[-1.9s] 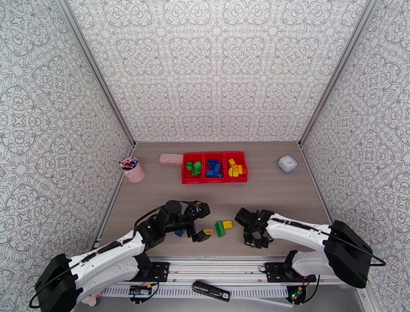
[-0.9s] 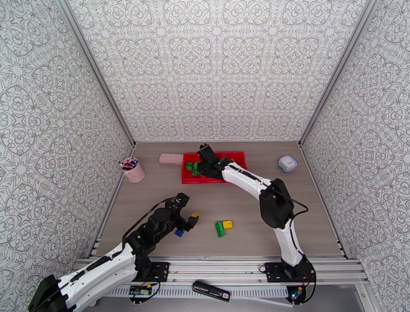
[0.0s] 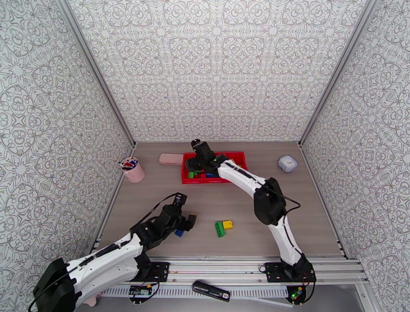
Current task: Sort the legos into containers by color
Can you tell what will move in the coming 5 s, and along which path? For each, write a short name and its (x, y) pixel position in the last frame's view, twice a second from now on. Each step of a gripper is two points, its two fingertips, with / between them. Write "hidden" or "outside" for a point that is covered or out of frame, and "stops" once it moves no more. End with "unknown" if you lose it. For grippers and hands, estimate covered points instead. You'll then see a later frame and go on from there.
blue lego brick: (181, 229) (181, 229) (181, 229) (181, 229) (181, 229) hidden hidden hidden hidden hidden (211, 162)
left gripper: (195, 214)/(167, 209) (192, 204)/(165, 201) (191, 213)/(168, 210) (189, 222)/(172, 219) (188, 231)/(175, 228) (197, 205)/(187, 202) (210, 175)/(201, 174) (216, 162)/(208, 160) (218, 161)/(204, 159) (213, 187)/(193, 176) (207, 216)/(186, 195)
right gripper: (187, 166)/(204, 162) (202, 178)/(224, 175) (205, 181)/(227, 179) (208, 185)/(230, 183) (210, 189)/(233, 187) (216, 191)/(240, 190) (221, 193)/(245, 192) (226, 195)/(251, 195) (228, 198)/(253, 197) (226, 207)/(250, 205) (222, 217)/(245, 215)

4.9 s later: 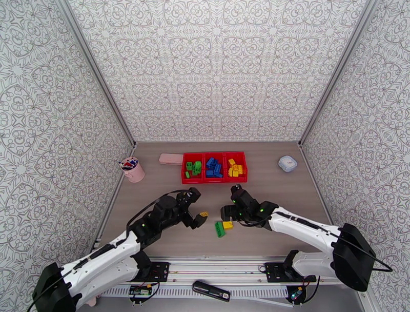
left gripper: (207, 213)/(184, 193) (206, 230)/(193, 202) (208, 232)/(196, 205) (208, 233)/(197, 205) (209, 231)/(199, 204) (214, 225)/(201, 199) (220, 217)/(204, 194) (216, 217)/(196, 195) (217, 224)/(201, 202) (219, 230)/(206, 208) (220, 232)/(210, 213)
right gripper: (223, 215)/(247, 213) (220, 225)/(238, 223) (225, 225)/(236, 223) (227, 224)/(237, 223) (229, 214)/(239, 213) (231, 191)/(240, 190) (233, 164)/(241, 163) (227, 160)/(244, 160) (227, 165)/(247, 164) (229, 168)/(250, 168) (230, 171)/(251, 171)

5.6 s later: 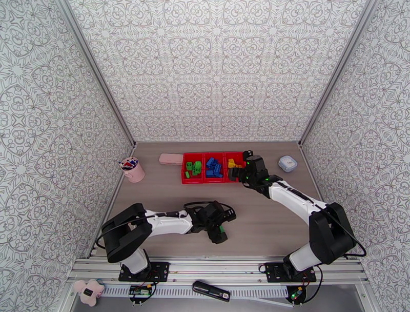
long green lego brick: (219, 229) (219, 228) (214, 219) (206, 201) (201, 188) (197, 176) (195, 172) (195, 175) stops
left gripper: (222, 236)/(215, 219) (221, 234)/(215, 223) (218, 224)/(210, 214) (212, 204)/(202, 196) (207, 188)/(196, 184) (201, 173)/(190, 171) (200, 165)/(185, 164) (197, 162)/(179, 160) (185, 178)/(162, 176) (173, 184)/(147, 183) (162, 185)/(134, 186)
right gripper: (231, 173)/(253, 174) (230, 174)/(253, 175) (229, 177)/(252, 177) (227, 180)/(250, 180) (221, 181)/(244, 179) (216, 182)/(239, 179) (216, 182)/(239, 179) (221, 182)/(244, 180) (233, 180)/(258, 179) (247, 176)/(273, 175) (260, 174)/(287, 173)

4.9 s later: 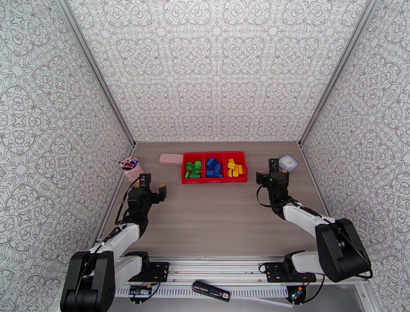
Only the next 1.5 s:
left gripper: (163, 186)/(136, 186) (156, 182)/(129, 186) (162, 179)/(135, 181) (163, 178)/(137, 180)
right gripper: (258, 172)/(284, 171) (268, 180)/(295, 182) (265, 179)/(292, 180) (265, 179)/(291, 180)

